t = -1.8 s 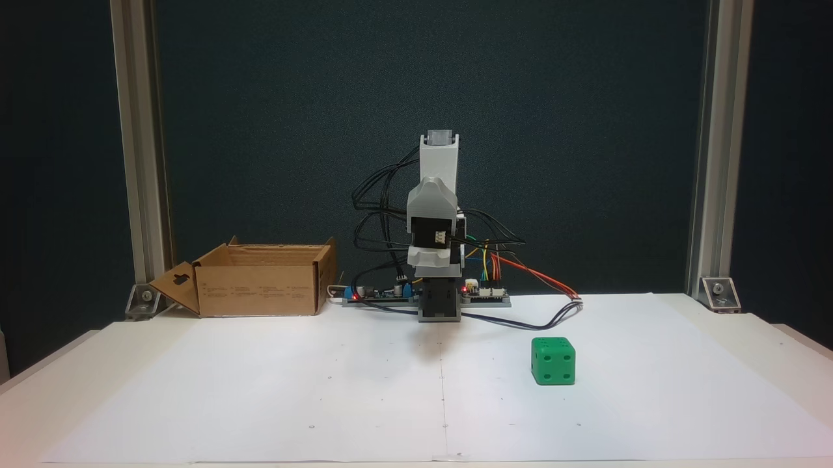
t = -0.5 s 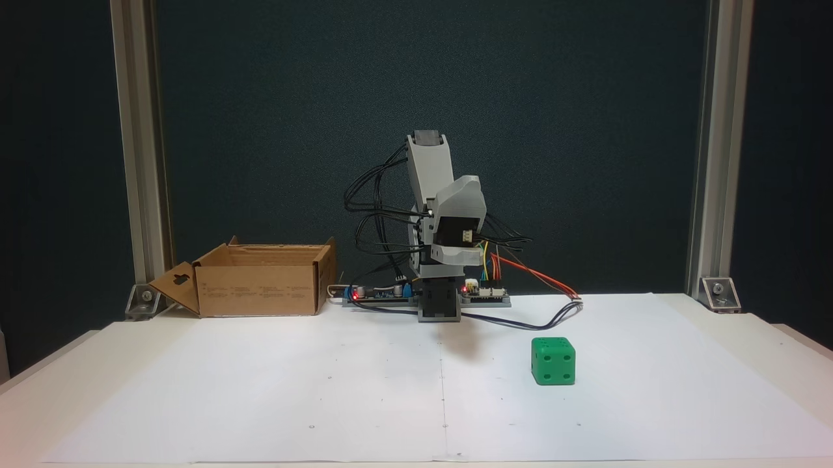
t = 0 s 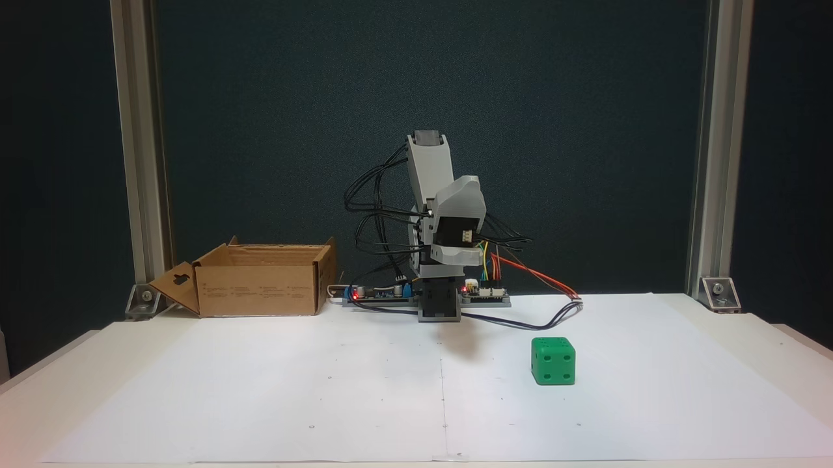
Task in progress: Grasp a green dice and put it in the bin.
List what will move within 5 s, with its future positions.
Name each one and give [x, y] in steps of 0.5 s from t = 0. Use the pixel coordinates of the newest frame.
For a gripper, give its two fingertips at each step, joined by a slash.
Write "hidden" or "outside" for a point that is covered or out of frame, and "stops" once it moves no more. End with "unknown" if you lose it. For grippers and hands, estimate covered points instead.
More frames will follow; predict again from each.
gripper: [476, 178]/[478, 235] [480, 202]/[479, 259] [474, 239]/[467, 284] [474, 194]/[473, 226] [500, 212]/[496, 229] [539, 206]/[539, 222] [550, 237]/[554, 246] [601, 295]/[590, 291] [579, 303]/[573, 295] [573, 305]/[568, 296] [581, 348]/[576, 336]

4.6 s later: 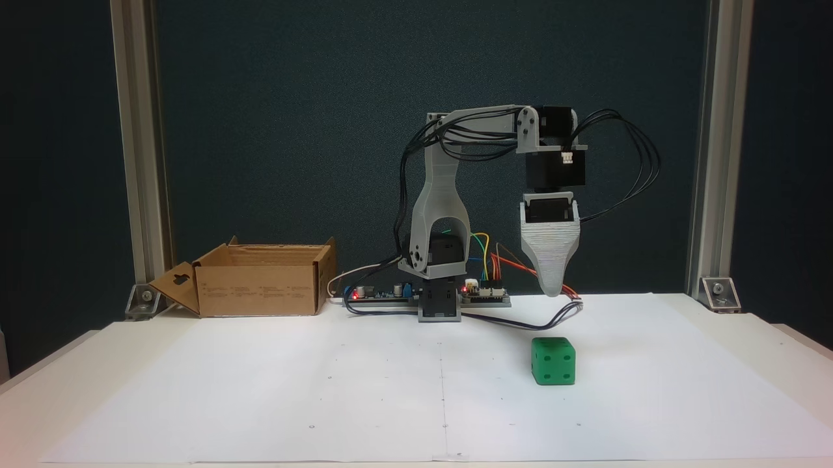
gripper: [572, 305]/[568, 296] [593, 345]/[587, 337] [571, 318]/[567, 308] [568, 320]/[564, 308] [566, 348]/[562, 329] [571, 353]/[565, 333] [573, 380]/[567, 356] [572, 383]/[567, 359] [562, 397]/[559, 370] [559, 396]/[556, 373] [556, 389]/[555, 375]

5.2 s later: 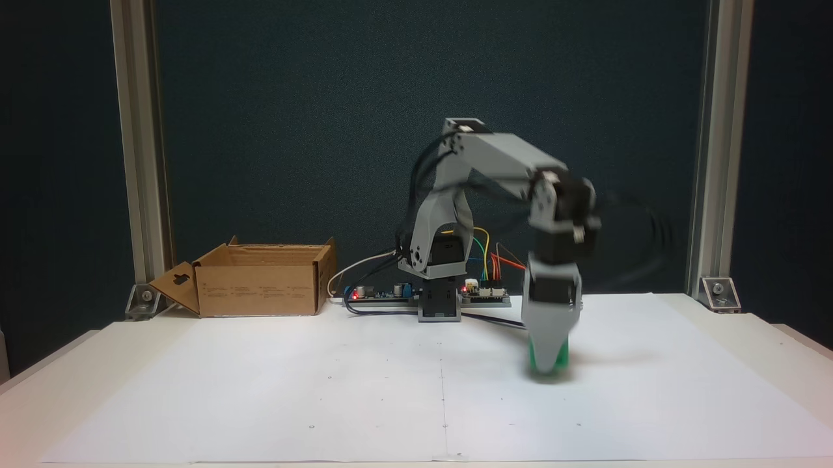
green dice: [548, 346] [449, 283] [349, 220] [281, 202] [267, 221] [270, 241] hidden hidden hidden hidden hidden
gripper: [555, 379]/[554, 367] [497, 264]/[507, 267] [317, 197]/[338, 211] [250, 200]/[271, 208] [242, 222]/[261, 227] [250, 243]/[269, 246] [230, 244]/[268, 248] [211, 127]/[251, 160] [415, 101]/[429, 151] [438, 114]/[448, 172] [433, 117]/[445, 181]

